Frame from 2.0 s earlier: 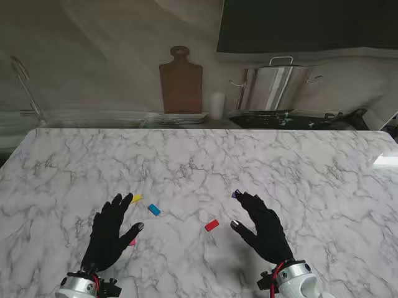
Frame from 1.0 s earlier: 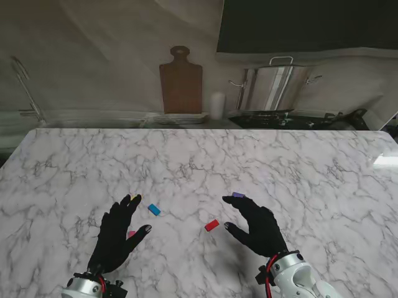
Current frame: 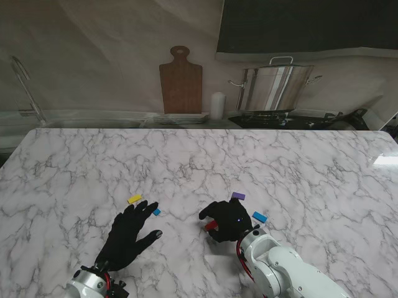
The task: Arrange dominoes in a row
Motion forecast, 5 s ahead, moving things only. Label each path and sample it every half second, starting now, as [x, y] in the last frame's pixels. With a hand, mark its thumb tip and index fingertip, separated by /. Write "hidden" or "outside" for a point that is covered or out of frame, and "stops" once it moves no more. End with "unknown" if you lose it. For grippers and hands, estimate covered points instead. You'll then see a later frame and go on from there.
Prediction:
right hand: [210, 232]/[201, 217] [211, 233]/[204, 222] stops

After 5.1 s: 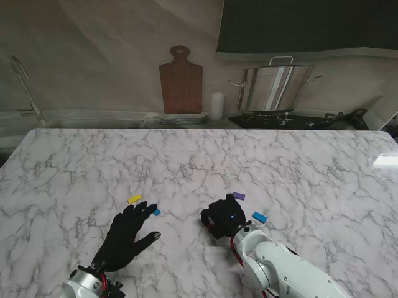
red domino: [213, 227] [213, 226] [214, 224] [214, 222] [213, 221] [210, 222] [207, 223] [203, 228] [196, 246] [190, 256] [190, 258]
right hand: [210, 229]/[206, 224] [210, 229]/[206, 222] [212, 228]/[209, 223] [212, 226]/[209, 220] [211, 224]/[208, 218] [209, 225]/[206, 218] [206, 226]/[205, 219] [203, 230]/[203, 222] [196, 248]/[197, 240] [189, 259]/[191, 251] [188, 260]/[190, 252]

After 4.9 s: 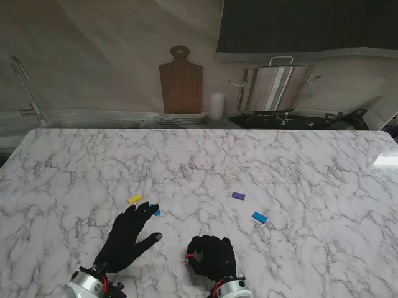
right hand: [188, 260]/[190, 252] [188, 261]/[190, 253] [188, 262]/[190, 253] [187, 263]/[189, 251] [184, 264]/[189, 243] [206, 249]/[211, 229] [237, 231]/[238, 215] [250, 224]/[250, 209] [253, 223]/[254, 210] [256, 222]/[257, 210] [258, 223]/[255, 211]

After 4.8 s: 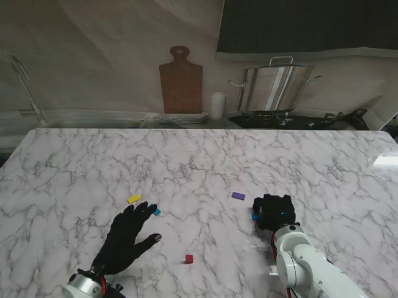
blue domino: [259, 217] [259, 218] [259, 218] [259, 219] [260, 219] [260, 219] [259, 217] [258, 214] [254, 212] [244, 213] [231, 216]
right hand: [258, 223]/[256, 211] [259, 223]/[255, 212] [259, 223]/[255, 213] [258, 222]/[253, 213] [259, 223]/[255, 215] [258, 223]/[256, 215] [256, 220]/[254, 213] [255, 217]/[253, 211] [252, 214]/[250, 208] [244, 214]/[242, 207] [231, 216]/[232, 210]

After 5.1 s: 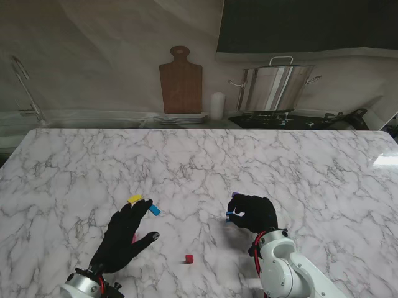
blue domino: [229, 217] [200, 227] [194, 237] [192, 241] [192, 243] stops
right hand: [229, 217]/[230, 210] [199, 228]/[201, 222] [193, 239]/[195, 231] [191, 243]/[193, 235] [191, 244]/[192, 237] stops

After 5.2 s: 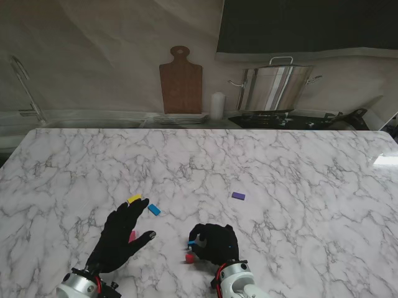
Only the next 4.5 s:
right hand: [190, 248]/[192, 239] [190, 247]/[192, 238] [192, 247]/[193, 238] [191, 247]/[193, 238] [190, 248]/[193, 239] [190, 248]/[193, 239] [190, 248]/[192, 238] [189, 244]/[192, 234] [191, 235]/[193, 221] [218, 211]/[217, 197]

